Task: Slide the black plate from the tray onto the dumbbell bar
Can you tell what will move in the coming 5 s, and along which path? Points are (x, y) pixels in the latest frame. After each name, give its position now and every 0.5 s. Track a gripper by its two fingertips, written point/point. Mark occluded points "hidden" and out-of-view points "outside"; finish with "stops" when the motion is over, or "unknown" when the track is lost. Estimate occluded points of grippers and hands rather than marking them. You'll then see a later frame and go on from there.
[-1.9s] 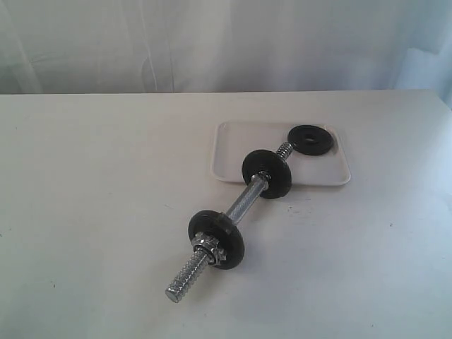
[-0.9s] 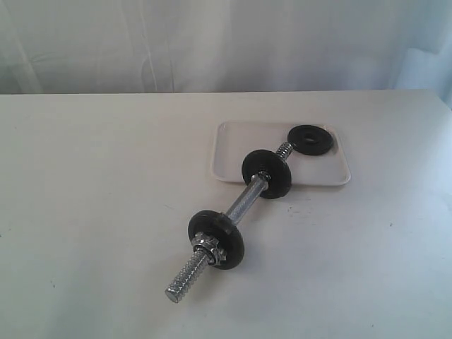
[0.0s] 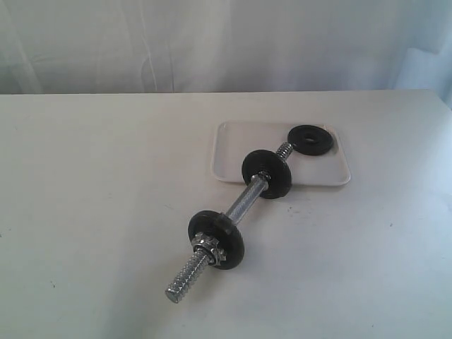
robot's left gripper: outside outside (12, 92)/(15, 91) (123, 95)/(125, 94) (176, 125)/(214, 120) (219, 162)/(255, 162) (235, 196)/(269, 196) (241, 203)/(273, 203) (247, 203)/(278, 206) (253, 200)/(282, 203) (255, 211)/(270, 216)
robot's right gripper: outside outside outside outside outside (441, 133)/(441, 133) stops

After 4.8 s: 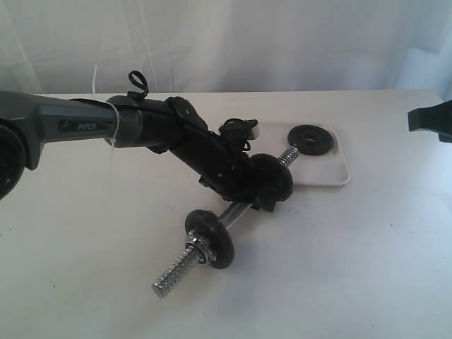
chrome dumbbell with black plates: (232, 215) (220, 214) (200, 213) (187, 208) (180, 206) (174, 208) stops
robot's left gripper: (258, 208)/(274, 210) (254, 209)/(267, 217) (236, 209)/(246, 221) (226, 203)/(234, 215) (209, 200)/(217, 212) (207, 206)/(211, 221) (208, 204)/(213, 218) stops
robot's right gripper: (440, 132)/(440, 132) (440, 132)/(440, 132) (427, 140)/(427, 140) (400, 136)/(400, 136) (372, 116)/(372, 116) (349, 112)/(353, 112) (305, 122)/(349, 116) (290, 130)/(329, 121) (286, 141)/(324, 128) (289, 152)/(326, 138) (289, 151)/(326, 138)

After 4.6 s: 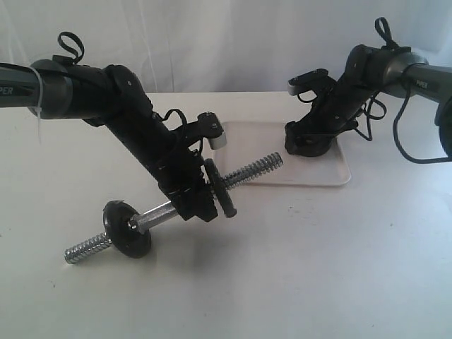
black weight plate: (309, 141) (308, 141) (308, 142) (310, 144) (312, 142) (326, 125) (324, 132) (321, 141) (299, 145) (286, 150) (281, 155)
robot's right gripper: (289, 153)/(326, 139) (289, 150)/(326, 137) (288, 150)/(324, 138) (288, 151)/(324, 139) (292, 143)/(325, 146) (308, 109)/(331, 131) (307, 115)/(329, 141) (304, 119)/(324, 157) (278, 121)/(298, 160) (264, 125)/(286, 163) (263, 131)/(285, 169)

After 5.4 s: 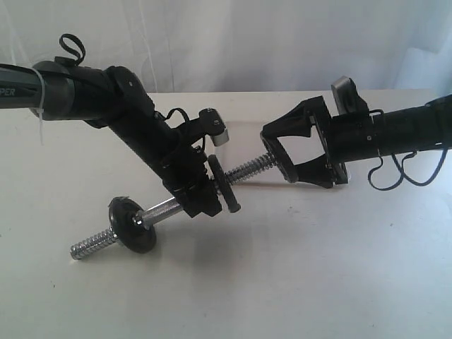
black weight plate: (279, 157) (270, 163) (255, 169) (253, 171) (250, 173) (247, 181) (243, 191) (239, 198) (239, 197) (236, 190) (232, 179)
robot's left gripper: (213, 197)/(219, 211) (214, 197)/(219, 211) (215, 197)/(220, 211) (215, 198)/(220, 212) (215, 198)/(220, 213) (215, 198)/(220, 213) (215, 199)/(221, 213) (217, 213)/(223, 225) (217, 212)/(224, 225) (217, 211)/(224, 224) (213, 193)/(219, 207)
robot's right gripper: (260, 135)/(281, 174) (247, 141)/(270, 181) (233, 146)/(257, 185) (228, 148)/(253, 187) (228, 150)/(254, 189) (228, 150)/(254, 190) (227, 152)/(254, 195) (221, 153)/(248, 199) (243, 148)/(268, 195) (264, 149)/(290, 194) (277, 146)/(303, 190)

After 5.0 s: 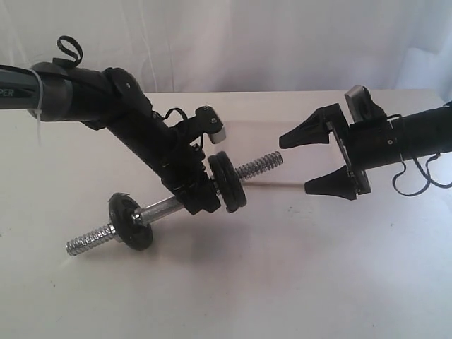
chrome dumbbell with black plates: (175, 203) (175, 203) (175, 203) (175, 203) (176, 204) (178, 207) (178, 209) (178, 207) (184, 202) stops
black weight plate: (232, 179) (232, 179) (232, 179) (232, 180) (234, 182) (237, 189) (238, 194) (238, 191) (245, 186) stops
robot's left gripper: (213, 193)/(219, 207) (213, 193)/(219, 207) (213, 193)/(219, 207) (213, 193)/(219, 207) (213, 194)/(219, 208) (216, 207)/(222, 220) (216, 207)/(222, 220) (216, 202)/(223, 214) (221, 169)/(238, 191) (221, 167)/(237, 189) (221, 160)/(238, 182)
robot's right gripper: (277, 146)/(303, 190) (278, 147)/(305, 190) (285, 156)/(303, 182) (338, 193)/(338, 193) (402, 216)/(403, 216) (419, 210)/(419, 210) (420, 210)/(420, 210) (420, 209)/(420, 209) (420, 208)/(420, 208) stops

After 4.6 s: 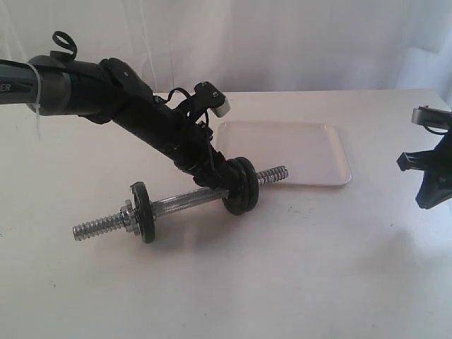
chrome dumbbell with black plates: (186, 201) (184, 198) (183, 195) stops
robot's left gripper: (221, 167)/(237, 188) (221, 159)/(238, 181) (217, 159)/(235, 180) (210, 148)/(229, 167) (182, 137)/(183, 139) (122, 134)/(124, 135) (57, 146)/(59, 146) (35, 159)/(37, 160) (9, 165)/(12, 166) outside outside
robot's right gripper: (420, 206)/(420, 206) (420, 205)/(420, 205) (420, 204)/(420, 204) (420, 203)/(420, 203) (420, 203)/(420, 203) (420, 203)/(420, 203) (415, 202)/(415, 202) (435, 200)/(435, 200) (425, 172)/(425, 172) outside outside

